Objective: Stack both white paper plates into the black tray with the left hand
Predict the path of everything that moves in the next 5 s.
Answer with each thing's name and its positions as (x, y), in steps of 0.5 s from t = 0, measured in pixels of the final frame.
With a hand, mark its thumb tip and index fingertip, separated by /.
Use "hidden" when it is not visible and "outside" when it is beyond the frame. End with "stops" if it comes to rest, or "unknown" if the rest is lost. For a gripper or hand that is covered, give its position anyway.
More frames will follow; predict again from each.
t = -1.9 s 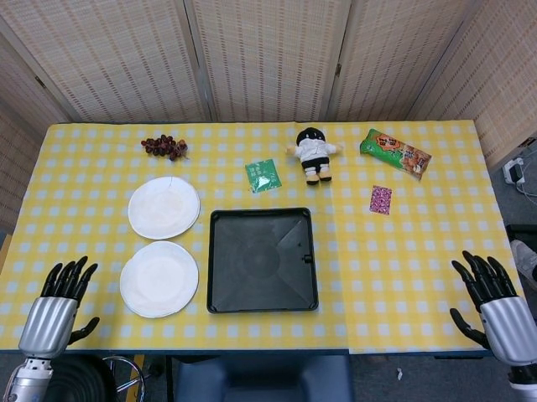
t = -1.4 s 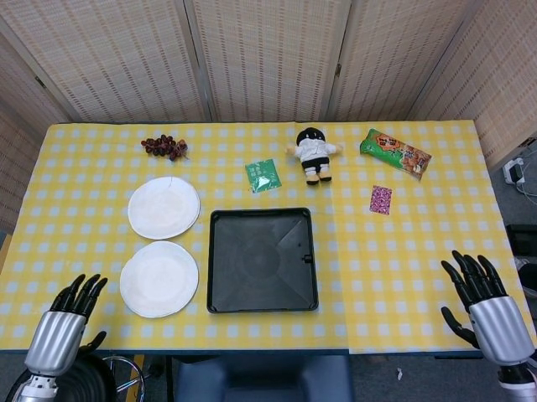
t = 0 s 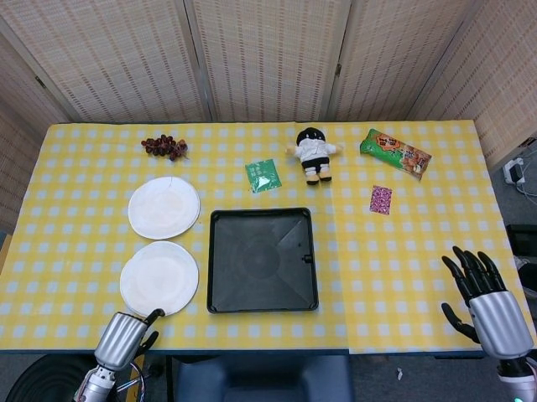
white paper plate: (159, 279) (159, 279) (159, 279) (159, 276) (152, 274) (162, 271) (193, 265) (240, 261) (261, 256) (264, 250) (261, 254)
left robot hand: (157, 332)/(163, 314) (157, 322)/(162, 303) (159, 317)/(162, 300) (156, 311)/(156, 300) (146, 308)/(145, 300) (152, 307)/(153, 298) (180, 303)/(182, 293) (225, 293)/(228, 286) (247, 284)/(250, 278) (254, 278)/(262, 264) (252, 282)/(268, 260)
right robot hand: (443, 304)/(443, 257) (441, 302)/(441, 255) (446, 300)/(446, 253) (446, 299)/(447, 251) (445, 302)/(445, 254) (444, 305)/(444, 257) (446, 306)/(447, 258) (463, 303)/(470, 254) (480, 300)/(492, 250) (487, 299)/(501, 250) (485, 303)/(499, 253)

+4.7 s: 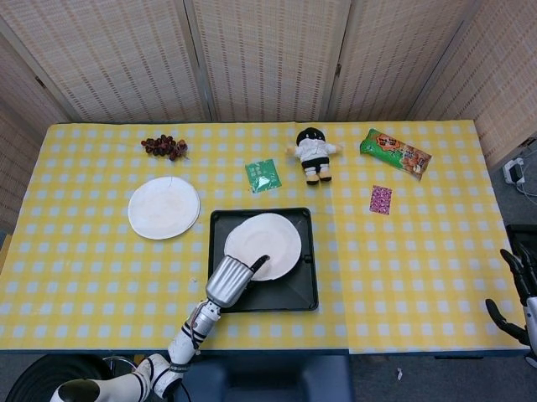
white paper plate: (263, 247) (259, 259) stops
left robot hand: (255, 276)/(268, 257) (250, 286)/(268, 262) (247, 295)/(262, 270) (251, 291)/(269, 260) (248, 291)/(270, 254) (212, 272)/(223, 247) (186, 252)/(190, 237) (180, 245)/(184, 232) (173, 241)/(175, 228) (168, 238)/(169, 226) (169, 237)/(168, 227)
right robot hand: (487, 300)/(502, 250) (484, 305)/(498, 255) (482, 308)/(495, 260) (482, 308)/(495, 260) (482, 311)/(494, 262) (475, 311)/(485, 262) (472, 307)/(481, 259) (472, 303)/(481, 254) stops

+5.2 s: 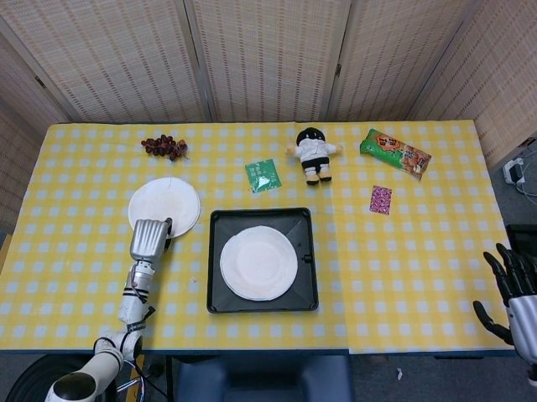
white paper plate: (164, 208) (171, 205) (170, 203) (200, 228) (228, 251) (247, 255) (261, 259) (263, 260) (261, 264) stops
left robot hand: (170, 236)/(169, 229) (171, 233)/(171, 227) (168, 238)/(167, 231) (191, 266)/(191, 259) (218, 287)/(219, 279) (238, 288)/(239, 281) (251, 290)/(253, 282) (253, 293)/(258, 280) (241, 297)/(247, 280) (172, 288)/(175, 253) (97, 302)/(87, 251)
right robot hand: (475, 302)/(485, 253) (471, 306)/(480, 257) (458, 310)/(461, 262) (448, 316)/(448, 268) (453, 318)/(454, 270) (461, 315)/(465, 266) (469, 312)/(475, 262) (470, 313)/(477, 263) (468, 314)/(476, 265) (455, 313)/(458, 265) (442, 307)/(441, 260)

